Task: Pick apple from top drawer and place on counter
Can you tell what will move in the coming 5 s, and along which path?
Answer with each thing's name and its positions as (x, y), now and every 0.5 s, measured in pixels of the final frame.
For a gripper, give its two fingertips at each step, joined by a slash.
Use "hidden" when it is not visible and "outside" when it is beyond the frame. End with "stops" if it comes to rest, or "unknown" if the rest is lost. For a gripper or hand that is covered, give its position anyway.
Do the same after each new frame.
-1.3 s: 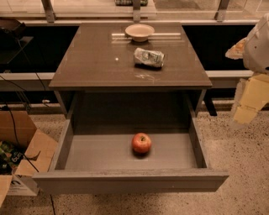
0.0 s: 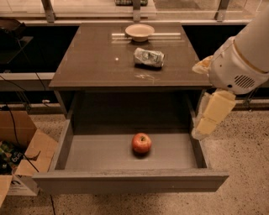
red apple: (142, 143) (142, 143) (142, 143) (142, 143) (142, 143) (142, 143) (142, 143) (141, 143) (140, 144) (140, 137) (139, 120)
robot gripper: (197, 136)/(194, 68) (174, 145)/(175, 84) (162, 149)/(166, 92) (154, 153)/(158, 99) (139, 162)/(145, 115) (134, 161)/(144, 119) (132, 160)/(145, 124) (132, 158)/(142, 132) (133, 154)/(138, 138) (134, 148)/(138, 131) (134, 131)/(138, 113)

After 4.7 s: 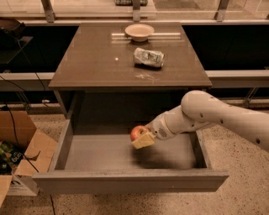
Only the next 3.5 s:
red apple: (140, 135) (139, 112) (137, 90) (134, 73) (128, 66) (123, 63) (120, 66) (121, 67)
robot gripper: (134, 145)/(138, 129) (133, 123)/(137, 106) (132, 101)/(136, 83) (129, 84)/(134, 65) (124, 77)/(128, 60) (119, 73)/(124, 57) (116, 76)/(122, 60) (116, 80)/(125, 59)

